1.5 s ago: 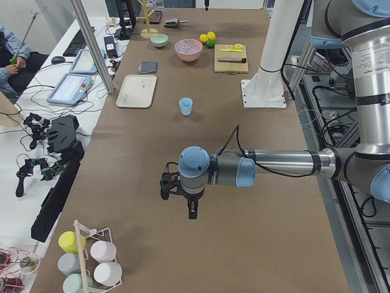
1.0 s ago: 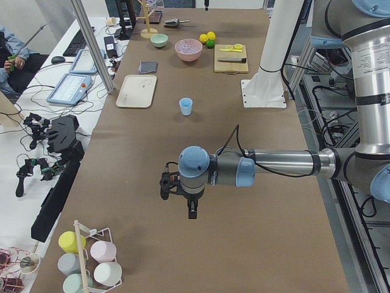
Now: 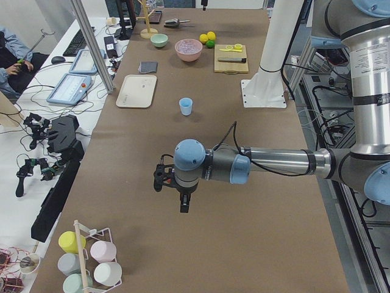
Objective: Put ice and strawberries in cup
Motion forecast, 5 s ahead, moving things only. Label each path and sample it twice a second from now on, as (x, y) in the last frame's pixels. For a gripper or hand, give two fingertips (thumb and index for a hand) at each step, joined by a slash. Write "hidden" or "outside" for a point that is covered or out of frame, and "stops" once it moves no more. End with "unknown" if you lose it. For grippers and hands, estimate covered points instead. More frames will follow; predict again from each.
robot's left gripper: (184, 208)/(186, 186) (167, 194)/(172, 172) (167, 186)/(173, 164) stops
robot's right gripper: (204, 11)/(202, 6) (198, 10)/(197, 5) (191, 16)/(191, 11) (185, 29)/(187, 25) (186, 46)/(189, 40) (189, 52)/(193, 46) (192, 54)/(196, 49) (195, 55)/(199, 50) (197, 54)/(199, 52) (194, 51)/(195, 49) (189, 52)/(190, 51)

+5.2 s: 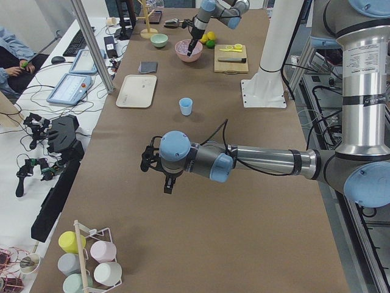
clear ice cube: (188, 55) (187, 68) (186, 82) (185, 95) hidden hidden hidden hidden hidden hidden hidden
hand on the left: (21, 67)/(24, 69) (21, 67)/(24, 69) (21, 67)/(24, 69) (21, 67)/(24, 70) (21, 67)/(24, 70) (21, 67)/(24, 70) (21, 67)/(24, 70) (21, 67)/(24, 70) (23, 68)/(26, 71) (25, 71)/(28, 73) (27, 73)/(31, 76)
robot's right gripper: (188, 57)/(189, 56) (191, 72)/(191, 71) (190, 87)/(191, 86) (185, 97)/(186, 95) (182, 99)/(184, 97) (181, 98)/(186, 91) (180, 81)/(185, 74) (183, 61)/(184, 53) (185, 49)/(184, 42) (189, 47)/(188, 40) (191, 48)/(190, 43)

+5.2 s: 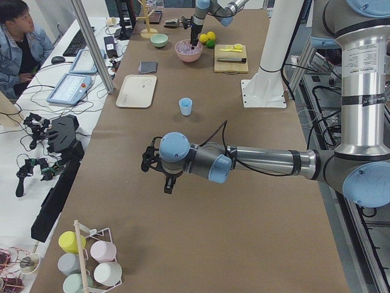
robot's right gripper: (192, 50)/(191, 45) (195, 52)/(194, 48) (197, 53)/(196, 49) (197, 53)/(196, 50) (197, 52)/(196, 51) (194, 51)/(193, 49) (187, 61)/(187, 60) (188, 85)/(188, 84) (185, 97)/(185, 96) (185, 98)/(186, 95) (187, 87)/(190, 82)

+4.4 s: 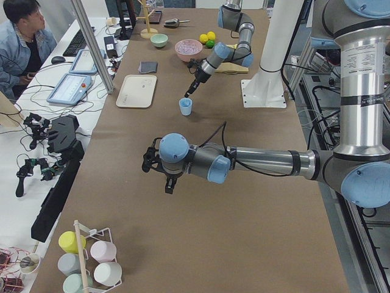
hand on the left: (28, 76)/(30, 79) (28, 76)/(30, 79) (28, 76)/(30, 79) (27, 76)/(30, 79) (27, 77)/(30, 80) (27, 77)/(30, 80) (26, 77)/(30, 80) (26, 76)/(30, 78) (20, 70)/(27, 75) (13, 64)/(23, 71) (13, 63)/(23, 70)
hand on the right: (29, 74)/(28, 78) (28, 74)/(28, 78) (28, 73)/(28, 77) (28, 73)/(27, 77) (28, 73)/(27, 77) (28, 74)/(27, 77) outside outside outside (20, 57)/(21, 62) (22, 58)/(22, 64)
robot's right gripper: (185, 98)/(186, 96) (187, 90)/(190, 85) (186, 71)/(189, 65) (184, 56)/(185, 49) (187, 50)/(185, 43) (189, 46)/(186, 42) (191, 47)/(188, 43) (193, 50)/(191, 47) (195, 51)/(193, 48) stops

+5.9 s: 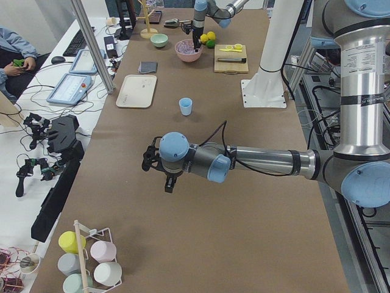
robot's left gripper: (171, 187)/(177, 167) (171, 188)/(177, 167) (173, 189)/(179, 169) (173, 190)/(179, 169) (173, 190)/(179, 169) (173, 190)/(179, 169) (174, 190)/(179, 169) (170, 187)/(177, 166) (165, 178)/(173, 159) (162, 181)/(170, 163) (161, 177)/(167, 160)
robot's right gripper: (196, 53)/(195, 51) (195, 50)/(194, 48) (190, 49)/(190, 48) (189, 62)/(189, 61) (187, 83)/(188, 81) (186, 98)/(187, 95) (185, 98)/(188, 94) (183, 86)/(188, 78) (183, 64)/(184, 56) (180, 40)/(178, 33) (184, 17)/(181, 11)

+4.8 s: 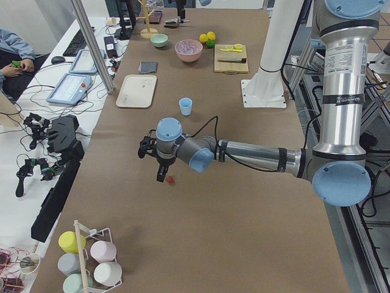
robot's left gripper: (162, 179)/(168, 162) (160, 174)/(166, 158) (161, 177)/(167, 160) (164, 184)/(170, 169) (166, 184)/(172, 170) (166, 186)/(172, 174) (167, 185)/(171, 177) (169, 175)/(172, 170) (172, 150)/(173, 145) (180, 117)/(180, 112) (182, 103)/(182, 98)
robot's right gripper: (182, 24)/(179, 18) (189, 8)/(186, 1) (196, 4)/outside stops

